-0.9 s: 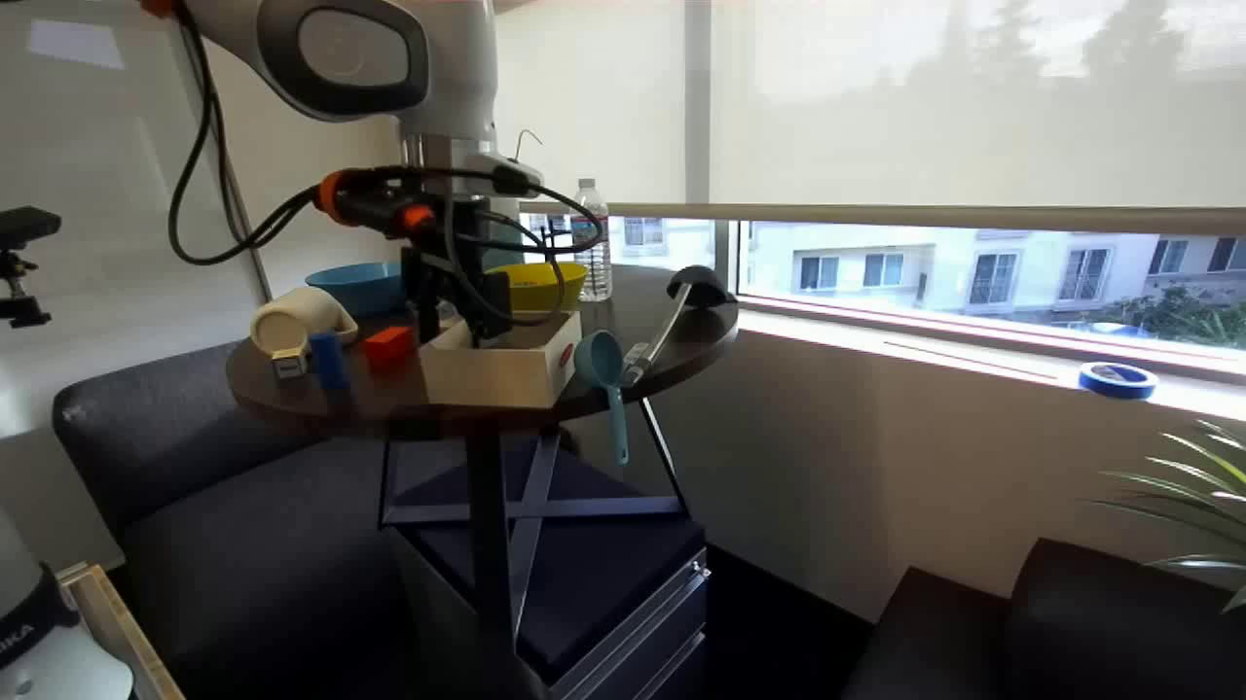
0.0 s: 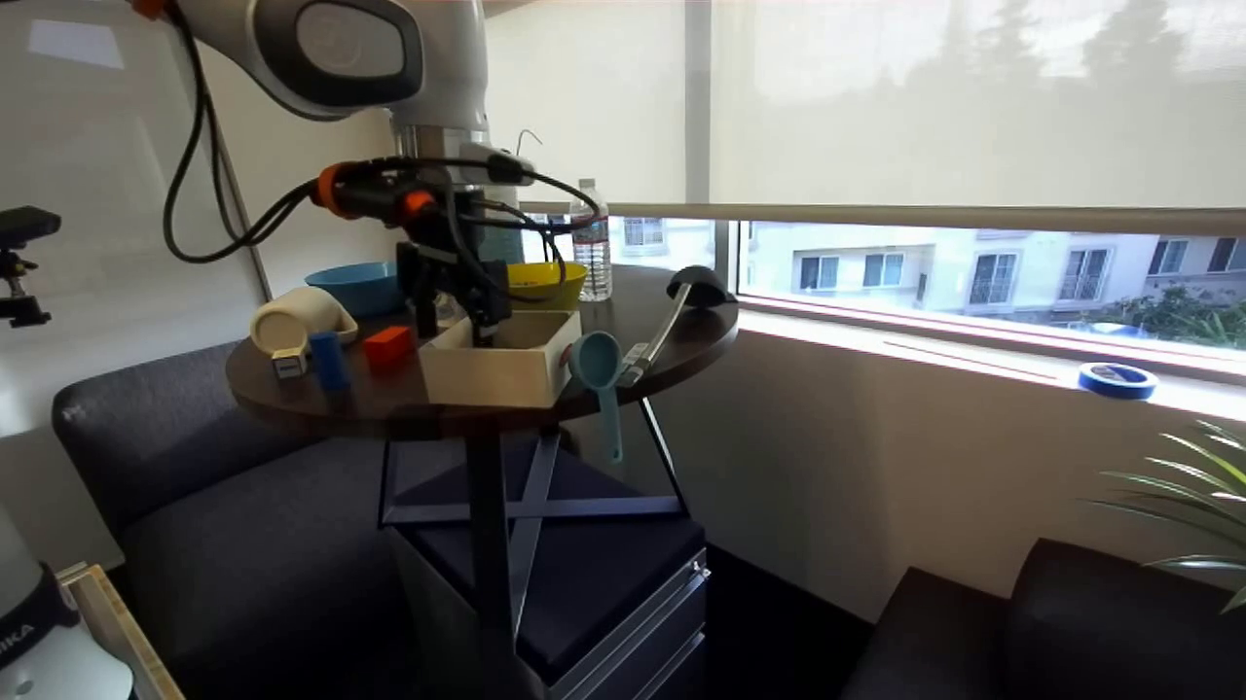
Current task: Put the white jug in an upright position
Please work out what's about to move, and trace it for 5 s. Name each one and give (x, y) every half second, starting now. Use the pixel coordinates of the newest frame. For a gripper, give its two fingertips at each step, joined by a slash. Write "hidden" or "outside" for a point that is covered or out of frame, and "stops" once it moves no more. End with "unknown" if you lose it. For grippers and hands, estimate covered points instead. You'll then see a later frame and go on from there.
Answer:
gripper: (482, 356)/(431, 338) (478, 295)/(421, 298) (382, 290)/(332, 283) (356, 293)/(307, 289) (318, 285)/(275, 280) (308, 273)/(277, 269) (304, 284)/(286, 278) (304, 293)/(299, 290) (299, 294)/(300, 294) (300, 298)/(303, 300) (308, 297)/(311, 298)

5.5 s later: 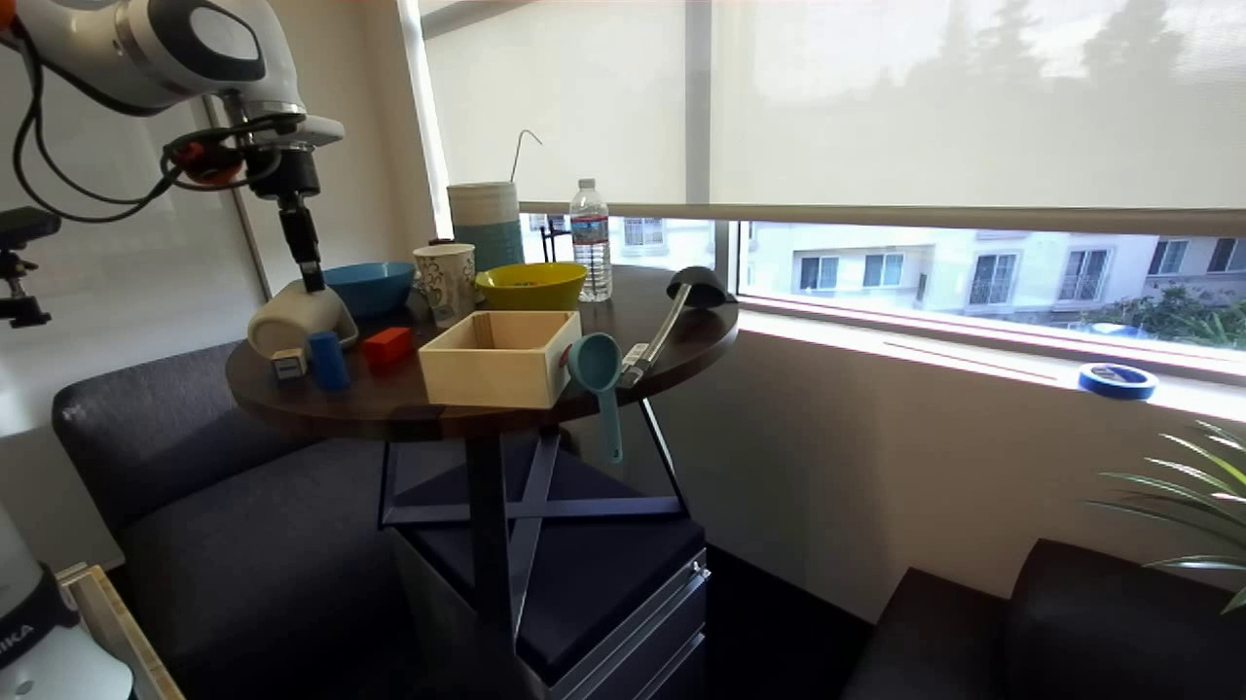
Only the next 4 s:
white jug: (302, 319) (294, 304) (300, 301) (322, 289) (325, 296) (315, 297) (308, 315) stops
gripper: (318, 289)/(320, 289) (324, 280)/(324, 280) (332, 275)/(332, 276) (351, 257)/(350, 258) (359, 268)/(358, 268) (349, 263)/(347, 264) (362, 257)/(339, 259) (361, 245)/(310, 249) (296, 198)/(249, 199)

